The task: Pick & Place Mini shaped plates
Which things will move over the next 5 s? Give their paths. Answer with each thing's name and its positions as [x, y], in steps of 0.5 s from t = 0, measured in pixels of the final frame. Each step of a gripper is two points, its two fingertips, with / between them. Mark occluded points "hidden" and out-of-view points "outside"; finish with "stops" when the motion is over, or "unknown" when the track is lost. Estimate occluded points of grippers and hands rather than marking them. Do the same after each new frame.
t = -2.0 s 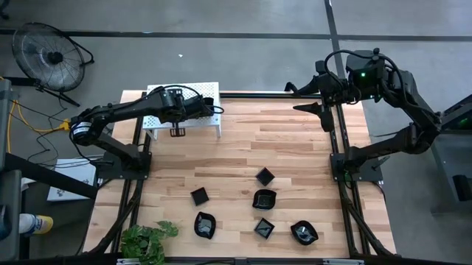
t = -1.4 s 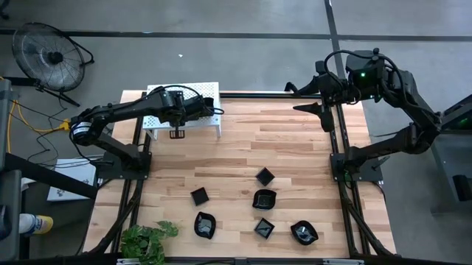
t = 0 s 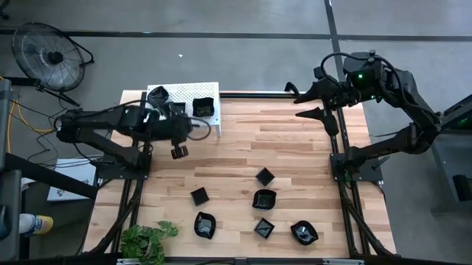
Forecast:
robot's left gripper: [189, 127]/[190, 131] [191, 142]/[192, 147] [180, 142]/[181, 147] [179, 146]/[180, 152] [179, 148]/[180, 153] [179, 150]/[180, 155] stops
robot's right gripper: [295, 115]/[293, 104] [292, 121]/[292, 112] [275, 154]/[277, 148] [270, 170]/[274, 164] [267, 173]/[272, 168] [268, 174]/[273, 168] [267, 174]/[271, 168] [267, 175]/[271, 169] [266, 175]/[270, 170] [268, 176]/[270, 172] [268, 176]/[270, 174]

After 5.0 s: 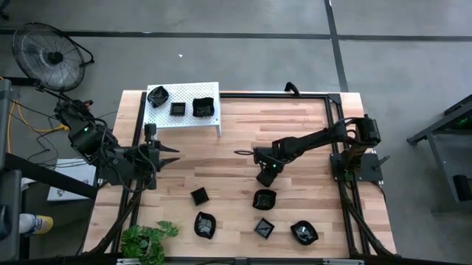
black square mini plate: [265, 178] [264, 177] [260, 172] [250, 154] [243, 138] [245, 121] [249, 109] [250, 104] stops
robot's left gripper: [180, 152]/[180, 157] [180, 152]/[180, 157] [181, 151]/[181, 157] [185, 144]/[186, 150] [212, 138]/[213, 144] [230, 124]/[232, 131] [234, 106]/[242, 117] [237, 103]/[247, 113] [236, 100]/[245, 109] stops
robot's right gripper: [268, 176]/[270, 174] [268, 173]/[268, 173] [264, 168]/[264, 168] [253, 150]/[253, 150] [246, 136]/[246, 135] [249, 115]/[250, 115] [256, 104]/[256, 104] [257, 101]/[257, 101] stops

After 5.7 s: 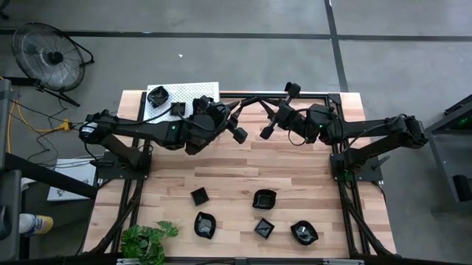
black square mini plate: [250, 101] [250, 101] [250, 101] [250, 100] [249, 100] [247, 99] [243, 96] [205, 79] [175, 93] [175, 97] [171, 100]
robot's left gripper: [240, 101]/[243, 104] [242, 103]/[243, 104] [242, 103]/[243, 104] [243, 102]/[244, 103] [244, 102]/[244, 102] [243, 101]/[243, 101] [237, 97]/[237, 97] [198, 82]/[198, 82] [168, 96]/[168, 96] [169, 98]/[169, 98] [164, 100]/[164, 100]
robot's right gripper: [257, 97]/[257, 97] [257, 97]/[257, 96] [257, 97]/[257, 97] [256, 97]/[257, 96] [256, 98]/[257, 97] [254, 102]/[257, 97] [260, 100]/[266, 91] [278, 97]/[285, 88] [281, 100]/[287, 91] [281, 101]/[287, 92] [281, 104]/[287, 95]

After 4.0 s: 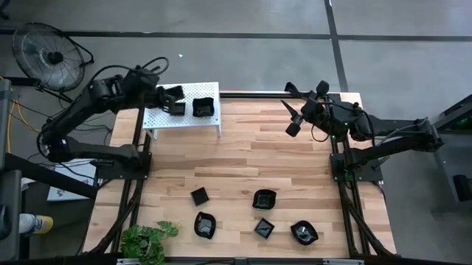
black square mini plate: [175, 93] [175, 97] [171, 100] [172, 103] [173, 106] [174, 106] [175, 106] stops
robot's left gripper: [168, 96]/[168, 96] [169, 98]/[169, 98] [164, 100]/[164, 100] [166, 103]/[166, 103] [166, 107]/[166, 107] [168, 106]/[168, 106] [169, 106]/[169, 106] [169, 105]/[170, 105] [168, 105]/[170, 105] [172, 105]/[175, 106] [170, 107]/[172, 109]
robot's right gripper: [281, 100]/[287, 91] [281, 101]/[287, 92] [281, 104]/[287, 95] [282, 104]/[289, 95] [282, 104]/[289, 95] [283, 105]/[289, 97] [283, 106]/[289, 97] [283, 106]/[289, 97] [283, 106]/[289, 97] [281, 109]/[286, 100] [280, 113]/[285, 104]

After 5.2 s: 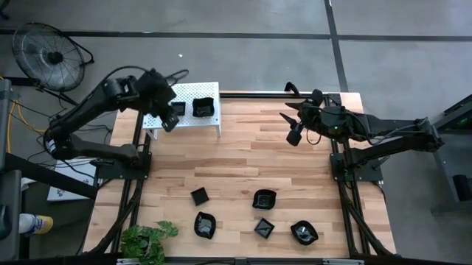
robot's left gripper: [176, 111]/[177, 113] [183, 118]/[185, 122] [187, 131]/[187, 135] [182, 142]/[182, 146] [180, 147]/[180, 151] [177, 148]/[176, 152] [169, 143]/[168, 147] [164, 135]/[164, 139] stops
robot's right gripper: [279, 113]/[285, 104] [270, 117]/[274, 109] [251, 123]/[255, 114] [254, 156]/[255, 148] [272, 192]/[271, 184] [271, 196]/[271, 188] [267, 197]/[268, 189] [269, 197]/[269, 189] [270, 198]/[270, 191] [269, 196]/[270, 190] [270, 194]/[270, 192]

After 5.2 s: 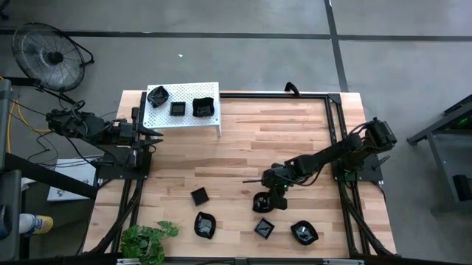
black leaf-shaped mini plate: [263, 202] [256, 200] [245, 172] [237, 133] [240, 106] [242, 97] [245, 92] [242, 95] [239, 98] stops
robot's left gripper: [164, 136]/[164, 140] [164, 136]/[164, 140] [166, 130]/[167, 134] [178, 124]/[180, 128] [192, 115]/[195, 118] [223, 105]/[225, 107] [230, 102]/[232, 104] stops
robot's right gripper: [268, 195]/[268, 194] [261, 192]/[261, 192] [254, 169]/[254, 169] [247, 129]/[247, 129] [253, 103]/[253, 102] [257, 93]/[257, 93] [257, 91]/[257, 91] [254, 94]/[254, 94] [250, 98]/[250, 98] stops

